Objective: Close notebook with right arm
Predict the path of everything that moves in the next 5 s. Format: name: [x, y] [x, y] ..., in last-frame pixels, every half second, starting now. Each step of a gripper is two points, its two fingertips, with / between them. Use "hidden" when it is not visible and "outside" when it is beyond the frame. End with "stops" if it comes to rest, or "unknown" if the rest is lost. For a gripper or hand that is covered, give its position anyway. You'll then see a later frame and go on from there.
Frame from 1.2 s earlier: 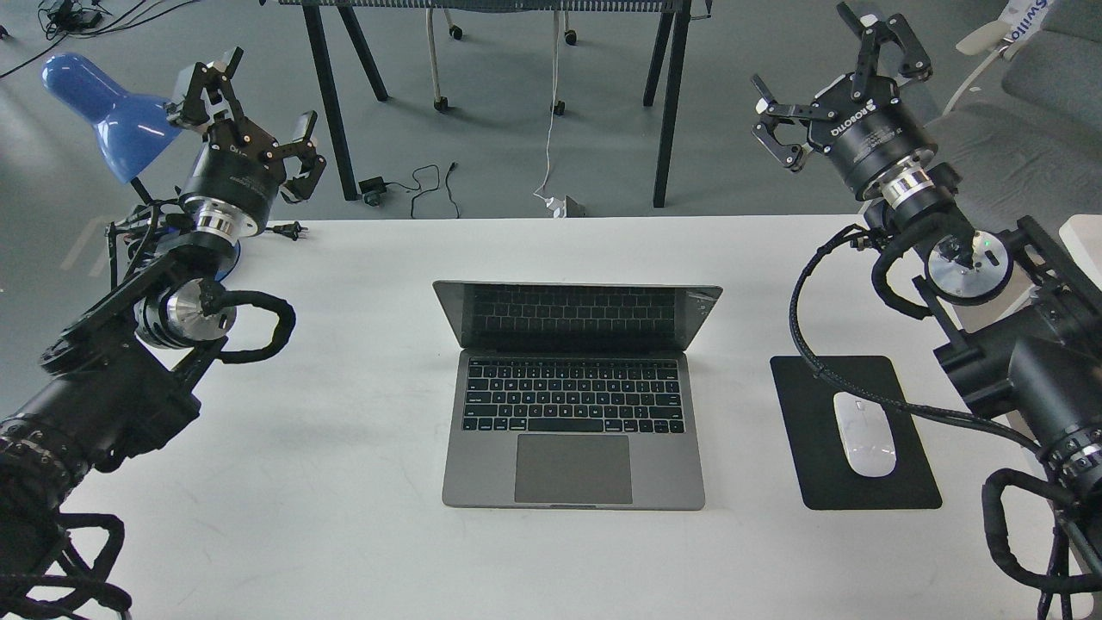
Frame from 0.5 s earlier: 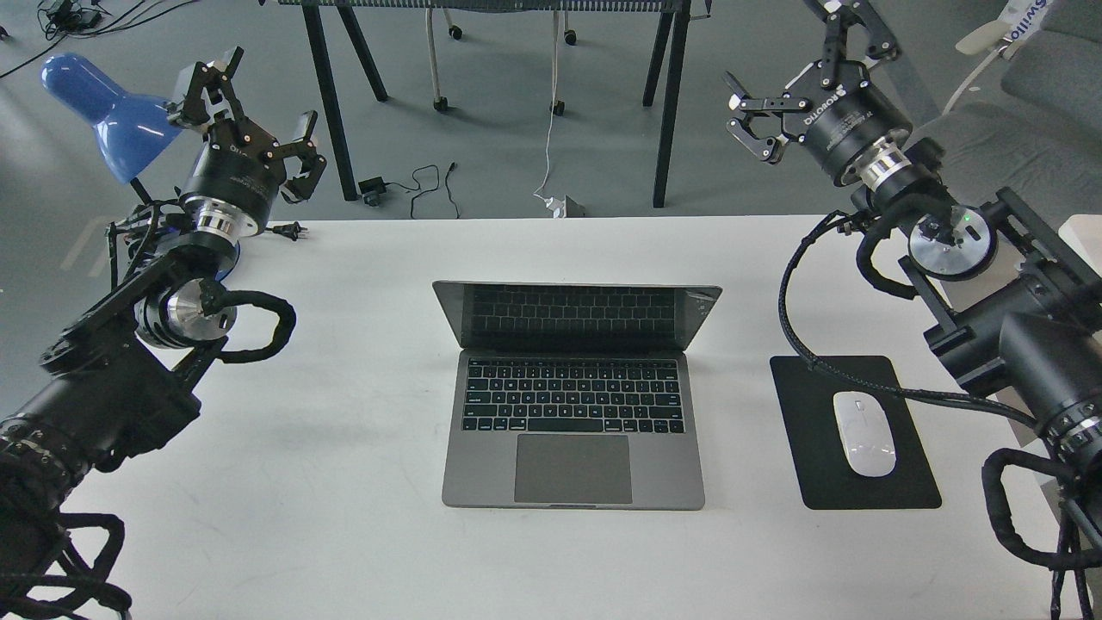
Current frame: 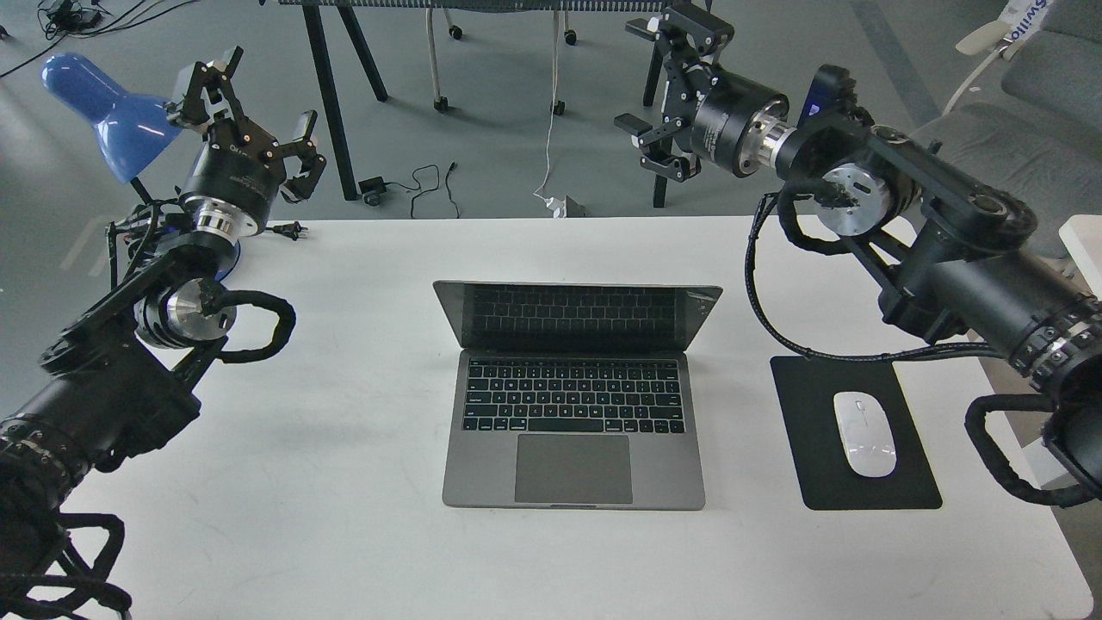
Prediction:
gray laptop: [575, 394] [575, 394] [575, 394] [575, 394] [575, 395] [575, 404] [575, 420] stops
robot's right gripper: [630, 27]/[619, 113] [585, 107]/[600, 179] [571, 147]/[595, 214] [575, 178]/[605, 240] [568, 189]/[600, 250] [548, 221]/[584, 279] [529, 283]/[571, 333] [526, 328]/[573, 372] [538, 376]/[586, 418] [548, 409]/[596, 451] [550, 407]/[597, 449]

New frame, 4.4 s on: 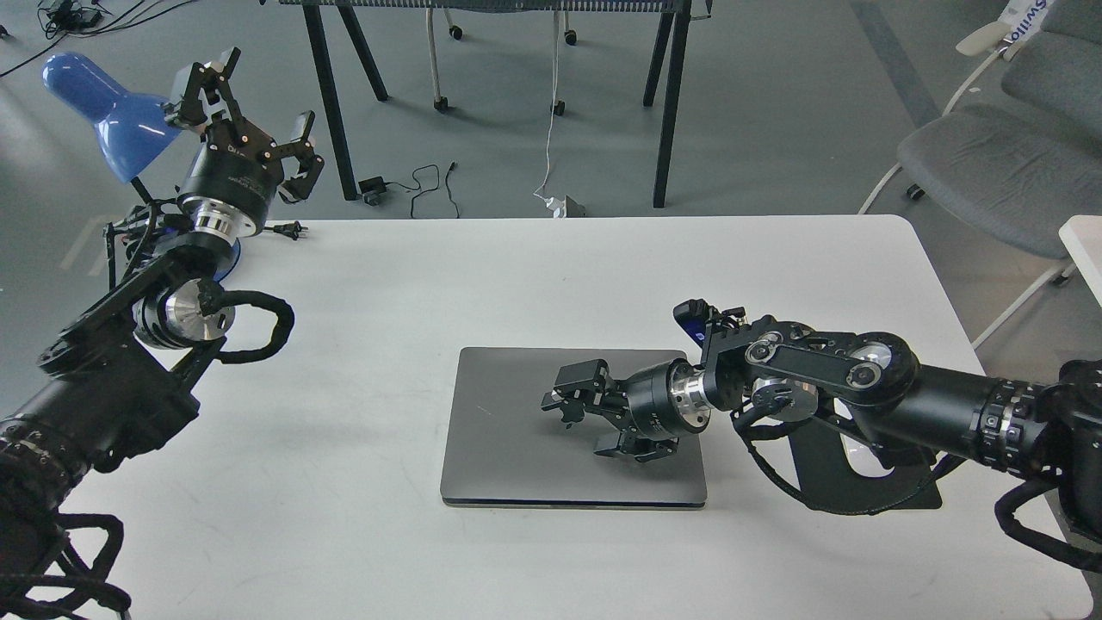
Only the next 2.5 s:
robot's right gripper: [546, 406]/[595, 448] [551, 410]/[599, 452] [551, 176]/[568, 247] outside/[676, 52] outside/[730, 54] outside/[729, 59]

